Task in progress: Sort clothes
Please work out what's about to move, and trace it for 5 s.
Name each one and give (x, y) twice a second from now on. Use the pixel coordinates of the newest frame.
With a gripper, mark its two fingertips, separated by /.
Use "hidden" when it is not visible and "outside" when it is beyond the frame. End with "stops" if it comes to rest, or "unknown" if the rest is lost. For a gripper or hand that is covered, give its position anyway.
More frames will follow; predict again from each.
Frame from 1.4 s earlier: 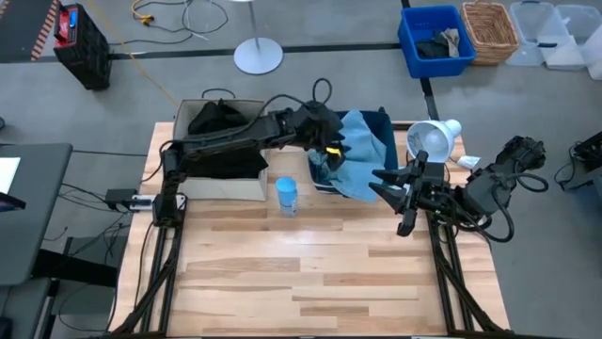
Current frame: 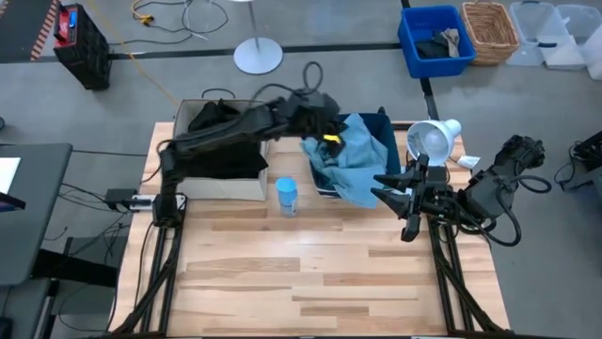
robot's left gripper: (350, 129)/(350, 129) (250, 120)/(250, 120) (235, 139)/(235, 139) (243, 154)/(243, 154) (247, 164)/(247, 164) (245, 144)/(245, 144) (253, 182)/(253, 182) (253, 199)/(253, 199) (251, 202)/(251, 202) (250, 207)/(250, 207) (250, 207)/(250, 207)
robot's right gripper: (371, 190)/(374, 177) (371, 190)/(374, 177) (370, 190)/(373, 178) (368, 185)/(371, 173) (355, 165)/(361, 156) (309, 176)/(310, 174) (319, 200)/(319, 200) (349, 213)/(349, 213) (358, 216)/(358, 216) stops

